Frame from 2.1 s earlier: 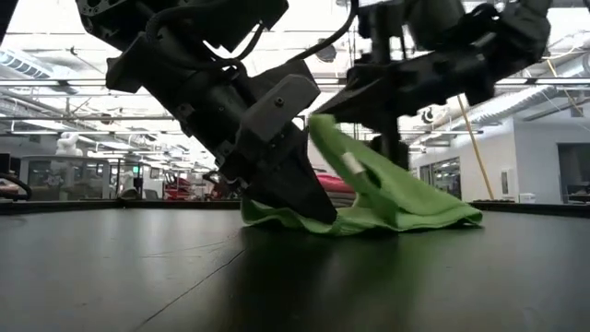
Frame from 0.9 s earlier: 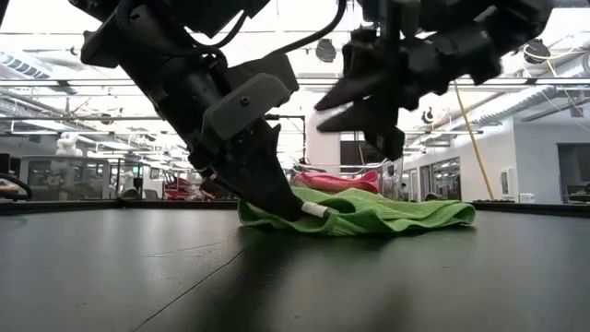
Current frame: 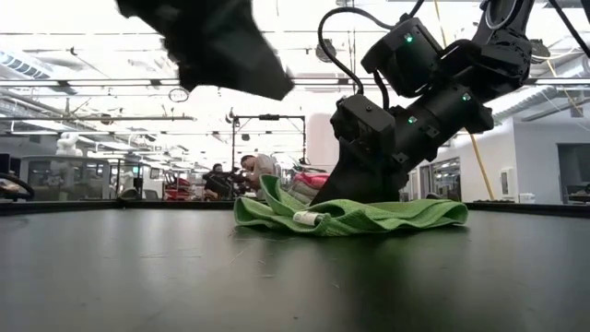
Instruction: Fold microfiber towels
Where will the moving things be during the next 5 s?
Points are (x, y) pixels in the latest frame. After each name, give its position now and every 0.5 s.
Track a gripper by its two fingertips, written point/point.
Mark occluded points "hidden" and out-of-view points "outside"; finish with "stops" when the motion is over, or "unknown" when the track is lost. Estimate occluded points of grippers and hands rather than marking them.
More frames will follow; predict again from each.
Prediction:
robot's left gripper: (280, 103)/(286, 93) (320, 186)/(321, 186) (309, 237)/(310, 236) (307, 239)/(307, 239) (291, 250)/(291, 250) (294, 250)/(294, 250) (295, 248)/(296, 248) (305, 237)/(306, 237) (307, 236)/(307, 236) stops
robot's right gripper: (314, 211)/(319, 218) (309, 204)/(314, 212) (293, 137)/(296, 147) (309, 219)/(309, 219) (308, 209)/(308, 209) (355, 218)/(355, 218) (352, 142)/(352, 142) (423, 96)/(423, 96) (433, 164)/(435, 176) (401, 210)/(405, 221) (391, 151)/(397, 177)

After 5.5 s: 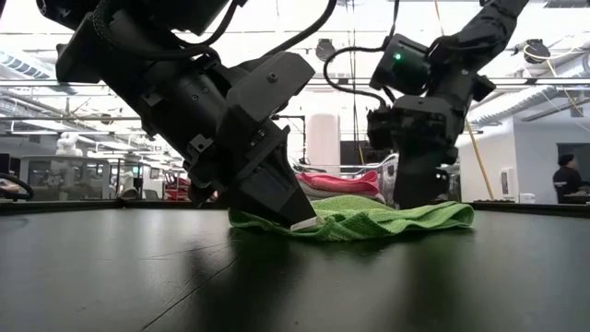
green microfiber towel: (351, 218) (345, 218) (339, 217) (336, 215) (336, 215) (336, 215) (338, 213) (345, 193) (352, 173) (354, 160) (346, 158)
robot's left gripper: (308, 233)/(308, 233) (308, 233)/(309, 232) (307, 221)/(308, 221) (269, 170)/(270, 169) (265, 194)/(277, 184) (253, 202)/(267, 191) (256, 213)/(271, 202) (261, 240)/(272, 232) (291, 196)/(291, 196) (323, 88)/(323, 88) (309, 77)/(309, 77)
robot's right gripper: (396, 203)/(402, 219) (368, 208)/(375, 225) (375, 223)/(376, 224) (376, 224)/(377, 224) (376, 223)/(377, 224) (376, 223)/(376, 224) (375, 223)/(376, 223) (372, 221)/(372, 221) (359, 166)/(359, 166) (342, 80)/(342, 80) (338, 60)/(338, 60)

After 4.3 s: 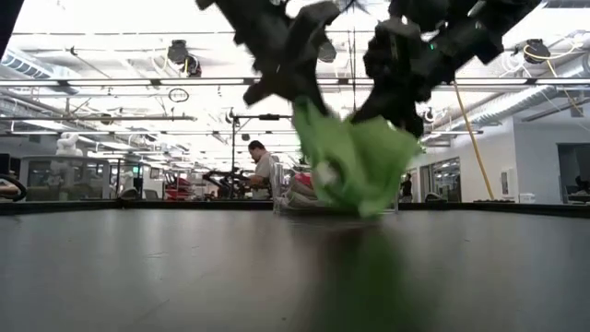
green microfiber towel: (357, 160) (349, 159) (341, 157) (333, 155) (334, 159) (335, 164) (337, 167) (339, 170) (339, 170) (342, 171) (346, 172)
clear plastic bin: (336, 186) (336, 186) (336, 186) (336, 186) (338, 186) (339, 186) (341, 186) (343, 186) (344, 186) (346, 186) (349, 186)
folded pink towel: (336, 183) (336, 183) (336, 183) (336, 184) (337, 184) (338, 184) (340, 184) (342, 184) (343, 184) (346, 185) (350, 186)
folded gray towels: (333, 199) (333, 199) (333, 199) (333, 199) (334, 199) (335, 199) (337, 199) (340, 199) (340, 199) (343, 200) (348, 200)
robot's left gripper: (321, 122)/(322, 122) (317, 69)/(317, 69) (305, 98)/(305, 98) (311, 133)/(311, 133) (311, 144)/(311, 144) (305, 146)/(305, 146) (306, 168)/(308, 168) (304, 142)/(310, 143) (305, 128)/(313, 128) (299, 119)/(306, 119) (316, 104)/(322, 103)
robot's right gripper: (353, 128)/(353, 128) (335, 44)/(335, 44) (334, 97)/(334, 97) (357, 144)/(357, 144) (371, 157)/(371, 157) (366, 152)/(366, 152) (367, 169)/(367, 169) (364, 168)/(369, 168) (363, 130)/(369, 131) (363, 180)/(366, 181) (348, 80)/(350, 84)

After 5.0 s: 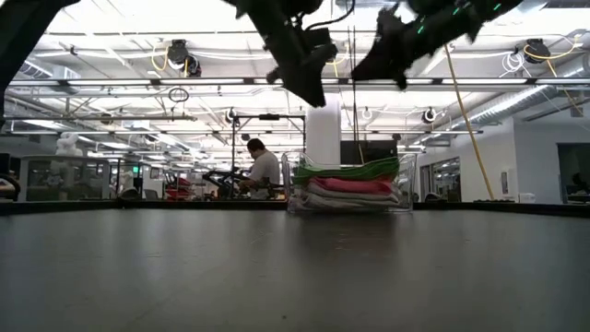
green microfiber towel: (346, 172) (346, 172) (318, 172) (323, 172) (323, 172) (324, 172) (324, 172) (334, 175) (343, 176) stops
clear plastic bin: (349, 186) (349, 186) (330, 185) (330, 185) (330, 185) (330, 185) (330, 185) (341, 185) (349, 185) stops
folded pink towel: (350, 186) (350, 186) (327, 186) (328, 185) (328, 185) (329, 185) (329, 185) (341, 186) (352, 187) stops
folded gray towels: (348, 200) (348, 200) (325, 200) (325, 200) (325, 200) (325, 200) (325, 200) (338, 201) (348, 201) stops
robot's left gripper: (316, 104)/(322, 103) (335, 144)/(335, 144) (305, 191)/(305, 191) (299, 101)/(299, 101) (251, 48)/(251, 48) (250, 50)/(250, 50) (250, 50)/(250, 49) (250, 50)/(250, 50) (250, 50)/(251, 49) (285, 71)/(285, 71) (236, 141)/(236, 141)
robot's right gripper: (348, 80)/(350, 84) (389, 3)/(389, 3) (386, 10)/(386, 10) (365, 90)/(365, 90) (351, 161)/(351, 161) (355, 183)/(355, 183) (360, 152)/(360, 152) (373, 169)/(373, 169) (373, 173)/(373, 173) (372, 104)/(372, 104) (423, 144)/(423, 144)

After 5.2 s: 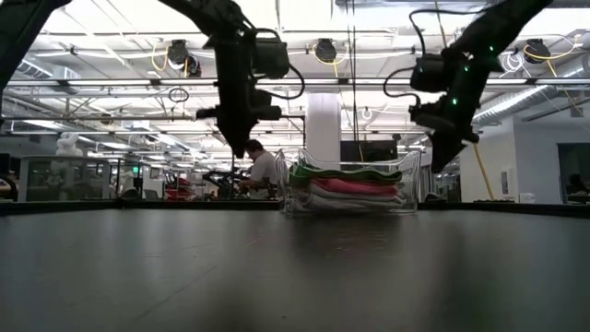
green microfiber towel: (345, 176) (332, 176) (324, 175) (324, 173) (327, 169) (332, 167) (325, 165) (332, 160) (337, 164) stops
clear plastic bin: (349, 185) (337, 185) (330, 184) (331, 184) (336, 181) (340, 178) (333, 175) (341, 171) (346, 174) stops
folded pink towel: (353, 187) (340, 187) (332, 186) (332, 185) (337, 183) (342, 182) (336, 180) (343, 176) (348, 179) stops
folded gray towels: (349, 201) (336, 200) (328, 200) (329, 200) (333, 201) (337, 202) (332, 200) (339, 196) (343, 199) stops
robot's left gripper: (242, 154)/(242, 154) (252, 168)/(252, 168) (256, 166)/(256, 166) (257, 166)/(257, 166) (250, 164)/(250, 164) (244, 161)/(244, 160) (235, 160)/(236, 160) (235, 148)/(238, 148) (235, 147)/(238, 147) (219, 126)/(222, 126) (164, 59)/(164, 59)
robot's right gripper: (432, 166)/(432, 166) (410, 174)/(410, 174) (396, 169)/(396, 169) (396, 170)/(396, 170) (417, 175)/(417, 175) (420, 176)/(420, 176) (425, 174)/(425, 174) (431, 156)/(431, 156) (442, 170)/(444, 174) (468, 153)/(471, 157) (463, 46)/(463, 46)

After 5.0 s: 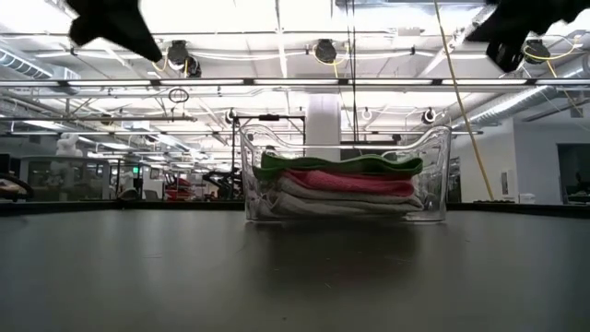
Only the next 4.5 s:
robot's left gripper: (164, 59)/(164, 59) (171, 76)/(171, 76) (188, 82)/(188, 82) (161, 103)/(161, 103) (152, 129)/(152, 127) (151, 128)/(151, 128) (149, 83)/(148, 78) (145, 65)/(144, 60) (146, 83)/(146, 79) (146, 84)/(146, 79)
robot's right gripper: (463, 46)/(463, 46) (477, 33)/(477, 33) (484, 40)/(484, 40) (452, 90)/(452, 90) (451, 99)/(451, 99) (451, 100)/(451, 100) (460, 92)/(460, 92) (481, 81)/(481, 81) stops

